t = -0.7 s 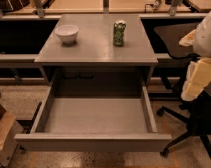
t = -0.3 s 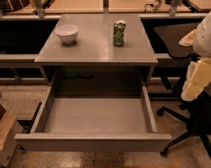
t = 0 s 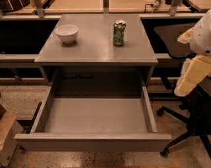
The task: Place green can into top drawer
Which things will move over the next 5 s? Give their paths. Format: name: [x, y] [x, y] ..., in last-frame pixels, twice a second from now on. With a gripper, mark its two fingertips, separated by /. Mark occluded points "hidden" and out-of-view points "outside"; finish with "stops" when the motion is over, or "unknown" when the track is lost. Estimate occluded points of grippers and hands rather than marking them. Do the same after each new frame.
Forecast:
robot gripper: [179, 94]/[179, 40] [160, 79]/[169, 32] [150, 71]/[165, 29] [146, 67]/[164, 29] [142, 62]/[162, 30] [132, 52]/[154, 28] [126, 47]/[148, 26] [121, 44]/[142, 26] [113, 42]/[132, 26] [106, 40]/[123, 26] [104, 38]/[117, 26]

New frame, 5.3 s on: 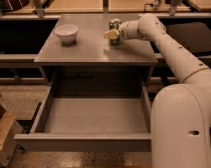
green can: [115, 31] [117, 30] [120, 36] [123, 46] [124, 50] [123, 56] [119, 70] [114, 82] [112, 83] [111, 92] [110, 101]
robot gripper: [105, 35]/[113, 27] [108, 34]/[116, 26] [110, 40]/[118, 31] [113, 51]/[121, 41] [113, 54]/[122, 44] [112, 61]/[120, 50] [108, 75]/[116, 65] [104, 87]/[111, 77] [102, 89]/[109, 78] [101, 98]/[108, 87] [101, 108]/[107, 96]

